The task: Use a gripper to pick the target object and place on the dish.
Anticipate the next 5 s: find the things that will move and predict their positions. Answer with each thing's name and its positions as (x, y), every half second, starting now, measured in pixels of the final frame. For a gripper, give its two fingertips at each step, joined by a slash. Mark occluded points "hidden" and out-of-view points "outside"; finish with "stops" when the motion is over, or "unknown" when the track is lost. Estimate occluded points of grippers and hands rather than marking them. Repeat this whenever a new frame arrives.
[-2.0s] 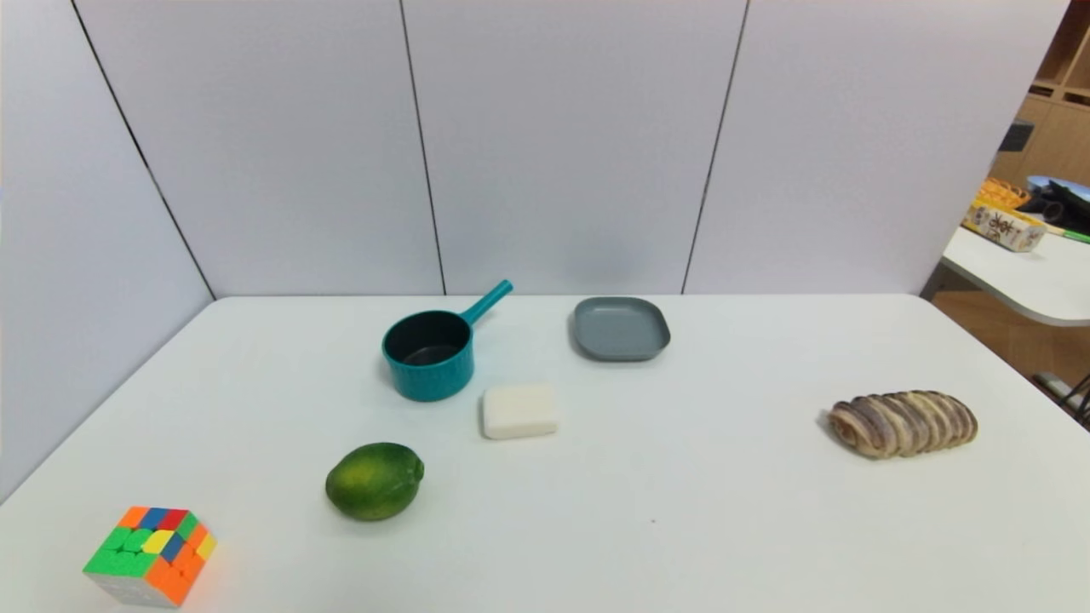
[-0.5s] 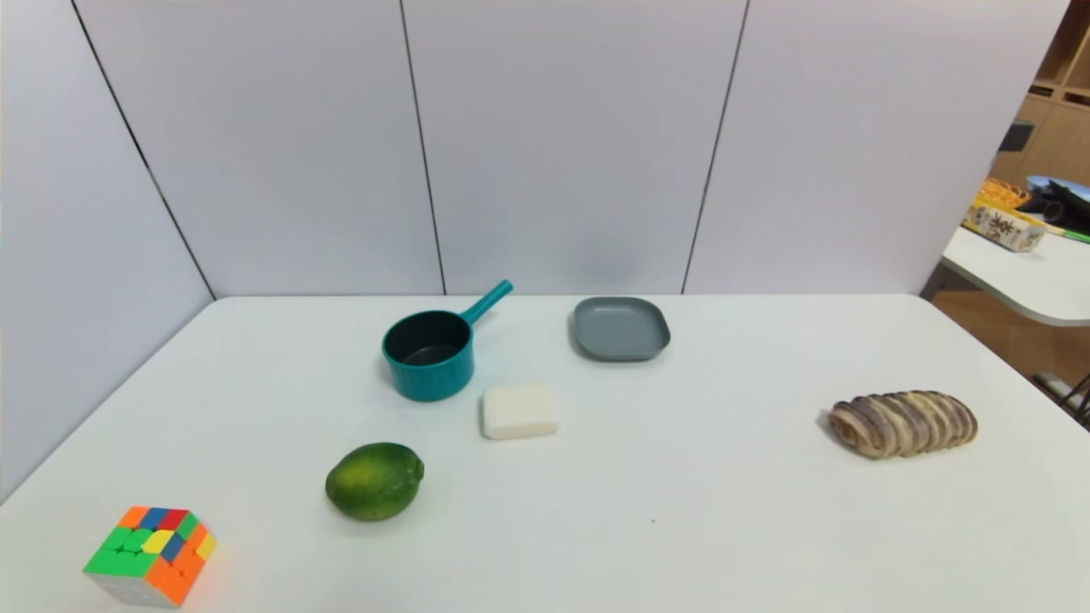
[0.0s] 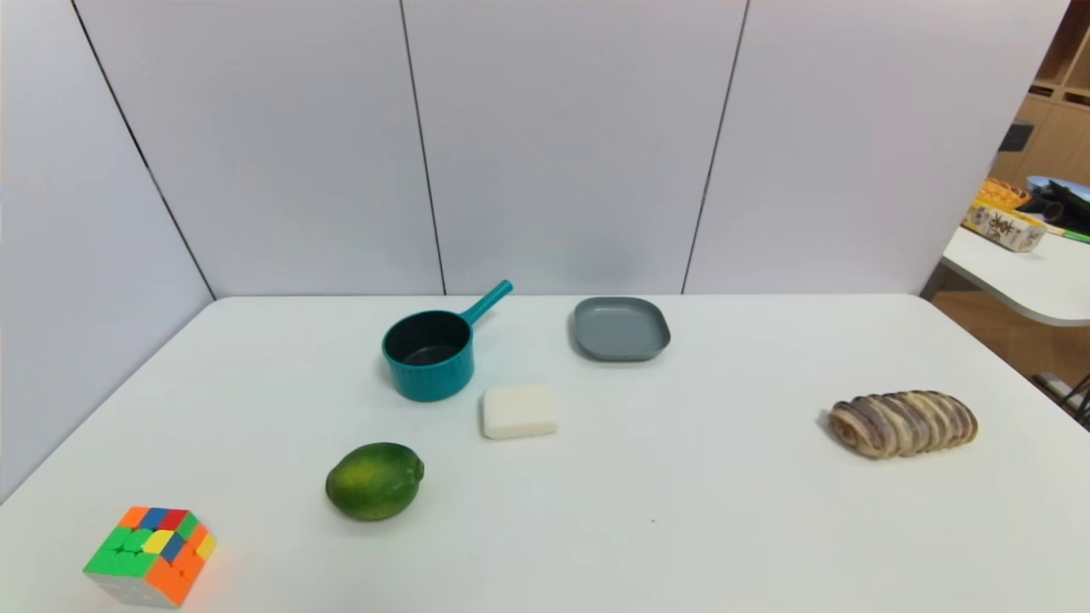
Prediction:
robot's right gripper: outside outside outside (1036, 559)/(461, 154) (812, 432)/(897, 389) (661, 347)/(723, 303) (578, 331)/(625, 281) (496, 322)/(535, 270) (453, 331)/(484, 267) (445, 366)/(457, 287) (434, 404)/(444, 323)

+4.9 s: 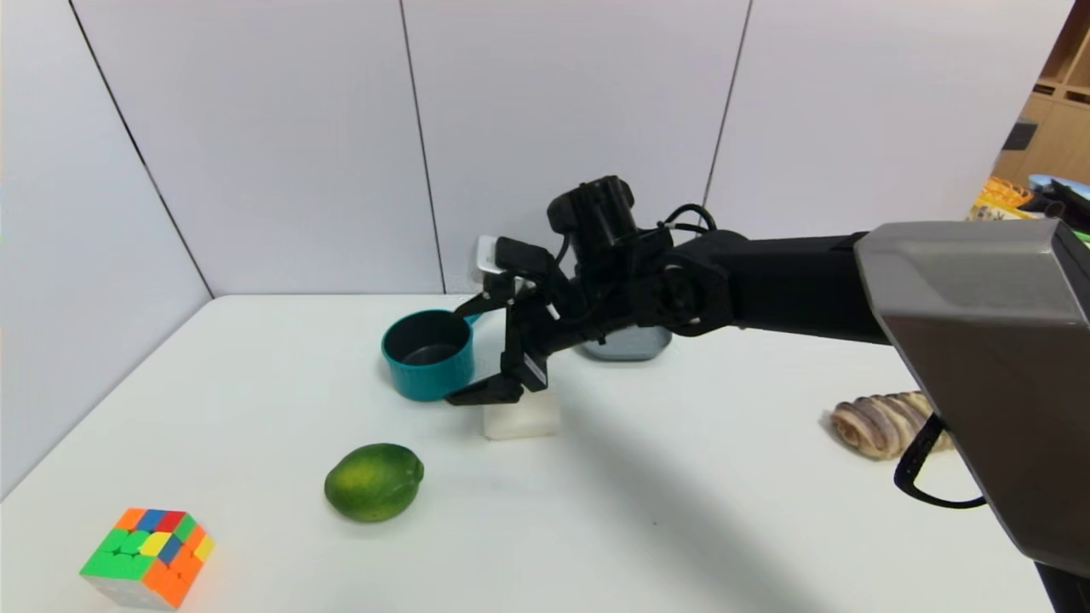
robot's right gripper: (436, 393)/(447, 312) (429, 411)/(442, 330) (429, 418)/(439, 337) (427, 415)/(434, 334) (418, 407)/(426, 326) (426, 415)/(434, 337) (438, 427)/(445, 349) (443, 426)/(448, 346) (458, 437)/(452, 356) (449, 440)/(443, 356) (451, 422)/(448, 389)

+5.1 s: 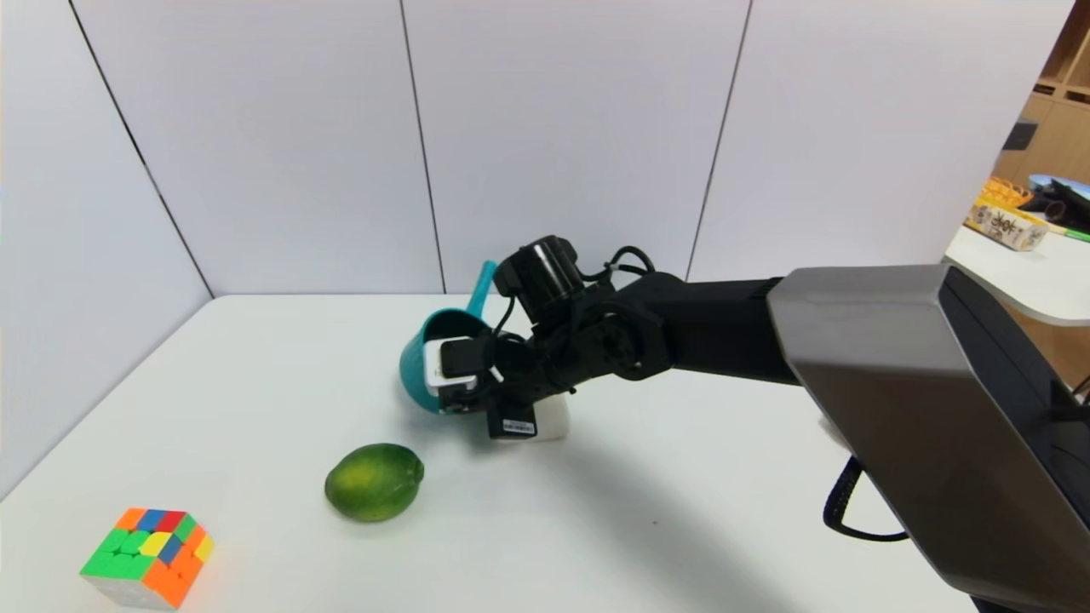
teal saucepan: (450, 354) (455, 346) (491, 320) (557, 294) (614, 272) (620, 284) (621, 293) (620, 308) stops
robot's right gripper: (449, 407)/(449, 404) (449, 405)/(449, 400) (474, 353)/(474, 348) (545, 309)/(545, 305) (597, 304)/(598, 300) (604, 318)/(605, 314) (609, 324)/(609, 321) (610, 340)/(613, 310) (629, 320)/(638, 263) (763, 312)/(803, 234) (979, 441)/(1080, 368)

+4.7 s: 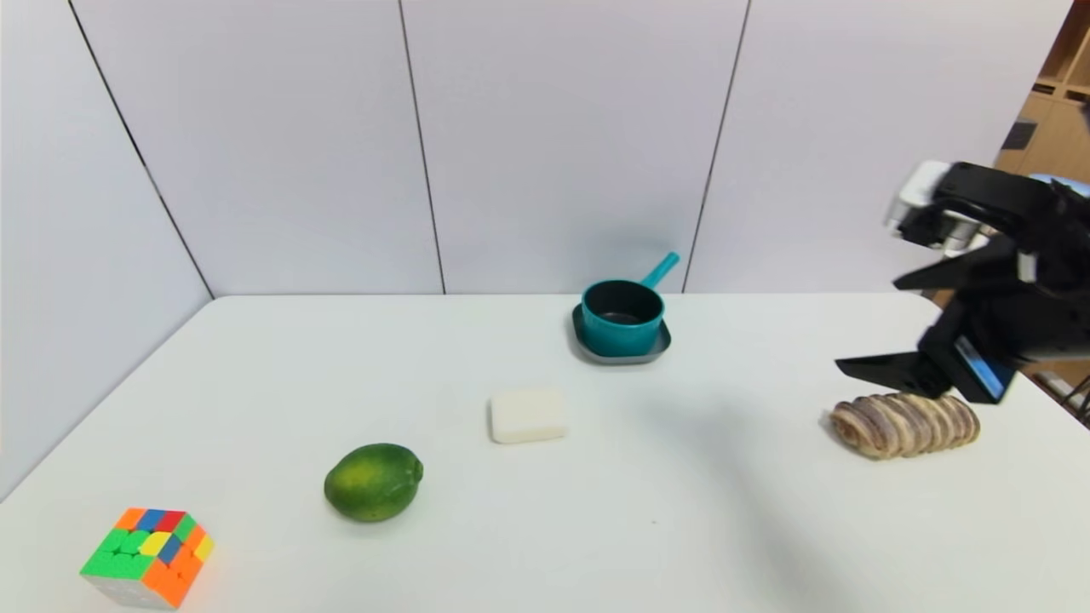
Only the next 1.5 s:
robot's right gripper: (841, 351)/(900, 270) (1031, 471)/outside (1088, 564)/outside (1068, 611)/outside

